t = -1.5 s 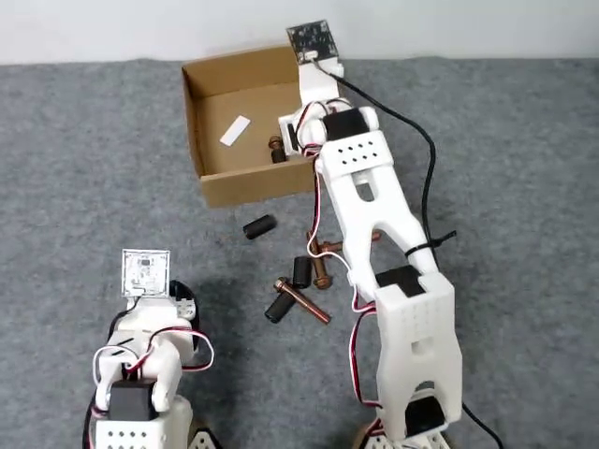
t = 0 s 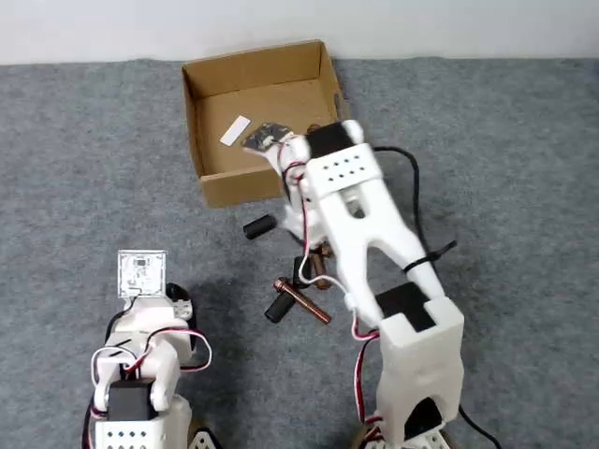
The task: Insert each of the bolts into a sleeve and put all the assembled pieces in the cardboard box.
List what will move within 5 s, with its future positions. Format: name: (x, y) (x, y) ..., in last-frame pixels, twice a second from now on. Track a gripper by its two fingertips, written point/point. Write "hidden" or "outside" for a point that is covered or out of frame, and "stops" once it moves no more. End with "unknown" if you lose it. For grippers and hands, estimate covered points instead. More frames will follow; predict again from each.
left gripper: (165, 287)/(172, 286) (163, 287)/(171, 286) (162, 287)/(170, 286) (161, 287)/(168, 286) (161, 287)/(168, 286) (156, 276)/(165, 274) (160, 265)/(168, 263) (166, 253)/(177, 252) (197, 248)/(215, 250) (242, 257)/(270, 263) (258, 269)/(287, 276)
right gripper: (318, 234)/(295, 239) (316, 245)/(292, 251) (313, 256)/(289, 262) (311, 267)/(286, 273) (306, 268)/(288, 272) (328, 210)/(311, 215) (437, 251)/(419, 253) (457, 270)/(440, 271) (469, 282)/(452, 283) (473, 283)/(456, 284) (484, 288)/(468, 287)

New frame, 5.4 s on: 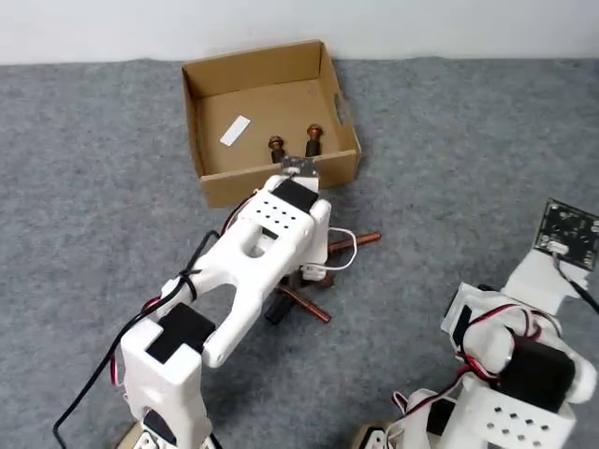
black sleeve: hidden hidden hidden hidden hidden hidden hidden hidden (357, 271) (336, 273) (311, 274)
copper bolt: (301, 299) (297, 305) (292, 310) (290, 314) (291, 312) (290, 294) (279, 277) (261, 269) (244, 260) (246, 256) (253, 254)
black sleeve: (280, 307) (277, 314) (274, 322) (271, 328) (271, 328) (266, 328) stops
left gripper: (271, 279)/(299, 287) (272, 285)/(296, 297) (273, 291)/(293, 306) (275, 297)/(292, 312) (279, 298)/(294, 305) (280, 278)/(295, 282) (268, 262)/(285, 265) (248, 256)/(268, 259) (227, 250)/(251, 253) (227, 247)/(252, 250) (232, 246)/(259, 248)
right gripper: (493, 291)/(476, 290) (493, 291)/(476, 290) (493, 291)/(476, 290) (493, 291)/(476, 290) (493, 291)/(476, 290) (484, 286)/(467, 285) (454, 281)/(436, 281) (415, 276)/(395, 279) (375, 272)/(353, 277) (347, 270)/(325, 279) (322, 267)/(301, 281)

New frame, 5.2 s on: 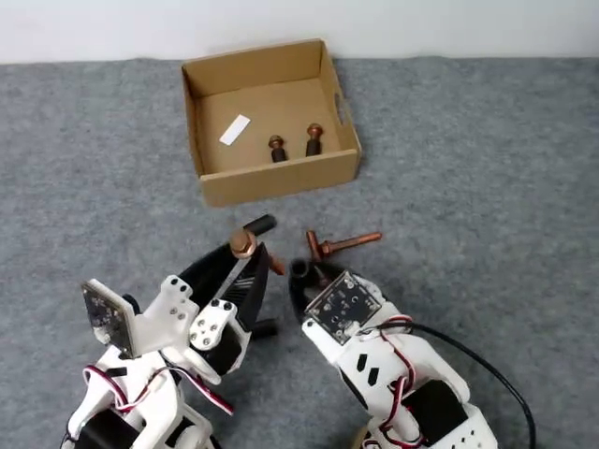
black sleeve: (300, 275) (297, 275) (294, 276) (292, 276) (291, 280) (291, 281) (290, 282) (288, 284) (289, 284) (332, 256) (358, 239)
copper bolt: (256, 254) (260, 255) (264, 257) (265, 258) (268, 254) (268, 255) (271, 267) (274, 281) (288, 282) (333, 252) (359, 234)
left gripper: (234, 245)/(261, 247) (239, 244)/(265, 246) (243, 243)/(270, 245) (245, 241)/(272, 244) (247, 239)/(274, 242) (248, 240)/(273, 243) (250, 255)/(276, 257) (253, 272)/(279, 274) (270, 274)/(309, 294) (198, 266)/(219, 273) (157, 265)/(167, 263)
right gripper: (312, 267)/(291, 282) (308, 266)/(288, 282) (304, 266)/(285, 283) (302, 266)/(283, 283) (299, 269)/(280, 287) (298, 269)/(280, 288) (295, 271)/(279, 291) (292, 273)/(278, 294) (298, 268)/(279, 290) (345, 246)/(319, 258) (363, 220)/(335, 227)

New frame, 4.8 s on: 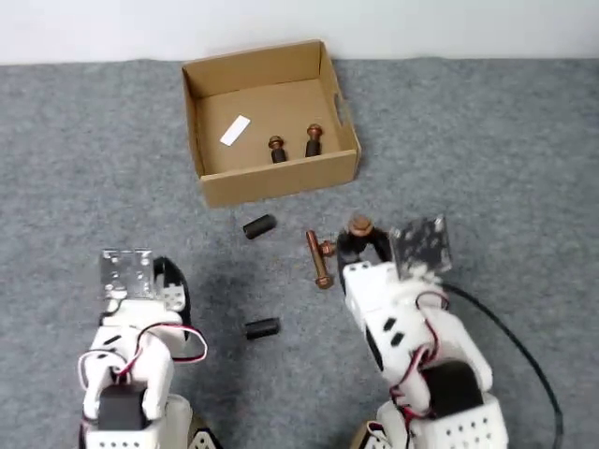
black sleeve: (358, 239) hidden hidden hidden hidden hidden (290, 142) stops
copper bolt: (359, 234) hidden hidden hidden hidden hidden (290, 141) stops
left gripper: (155, 262)/(166, 260) (158, 270)/(168, 268) (161, 278)/(171, 276) (164, 286)/(173, 284) (159, 287)/(168, 285) (154, 287)/(163, 286) (150, 288)/(158, 286) (144, 289)/(153, 287) stops
right gripper: (373, 233)/(343, 239) (347, 201)/(322, 209) (321, 169)/(300, 178) (295, 138)/(278, 148) (293, 160)/(276, 173) (292, 183)/(275, 199) (290, 206)/(273, 224) (278, 215)/(272, 237) (267, 219)/(269, 242) (259, 218)/(265, 236) (251, 205)/(255, 223)

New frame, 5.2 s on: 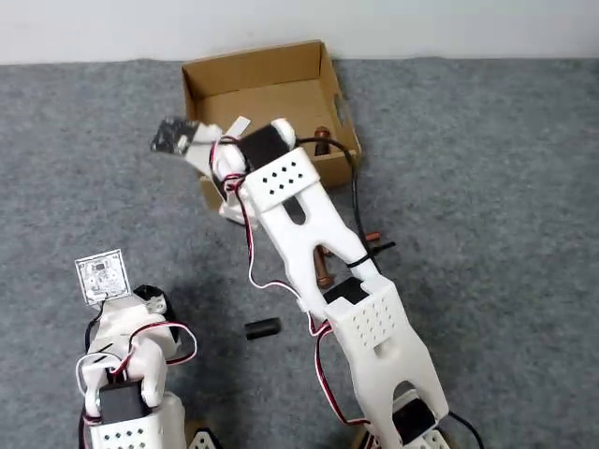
copper bolt: (318, 260) (318, 260) (318, 260) (318, 260) (318, 260) (318, 260) (318, 260) (313, 260) (266, 247) (212, 238) (214, 246)
left gripper: (140, 289)/(150, 287) (138, 287)/(147, 285) (153, 268)/(165, 267) (204, 253)/(225, 256) (249, 242)/(277, 248) (279, 257)/(306, 264) (297, 262)/(326, 270) (304, 264)/(323, 269) (260, 254)/(276, 249) (210, 245)/(219, 235) (208, 246)/(231, 220)
right gripper: (243, 194)/(245, 211) (296, 172)/(282, 182) (415, 230)/(397, 234) (475, 282)/(459, 280) (493, 316)/(476, 311) stops

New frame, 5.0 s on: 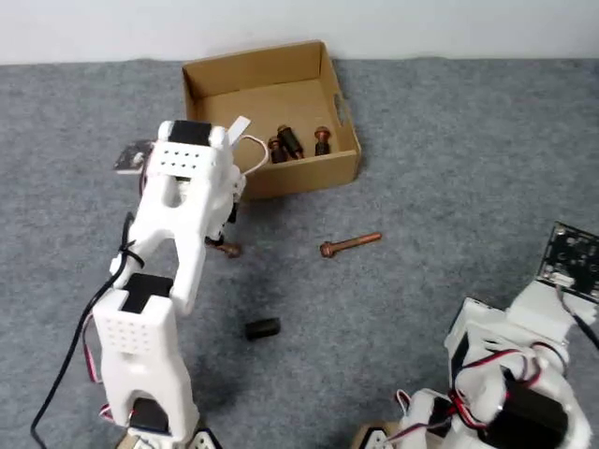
black sleeve: hidden hidden hidden hidden hidden hidden (452, 315) (419, 310) (363, 303) (308, 295) (287, 295)
copper bolt: (214, 246) (212, 248) (212, 248) (212, 248) (214, 248) hidden (223, 245) (223, 247) (222, 251) (222, 255) (255, 263)
left gripper: (208, 246)/(231, 220) (196, 234)/(217, 235) (203, 234)/(216, 245) (210, 234)/(216, 256) (219, 239)/(220, 259) (233, 240)/(233, 256) (231, 233)/(238, 247) (219, 233)/(234, 242) (208, 238)/(229, 242) (198, 244)/(225, 242) (228, 248)/(256, 246)
right gripper: (493, 318)/(476, 313) (493, 318)/(476, 313) (493, 318)/(476, 313) (493, 318)/(476, 313) (493, 318)/(476, 313) (493, 318)/(476, 313) (476, 315)/(456, 315) (431, 306)/(408, 311) (374, 294)/(351, 304) (316, 282)/(293, 296) (292, 279)/(271, 298)

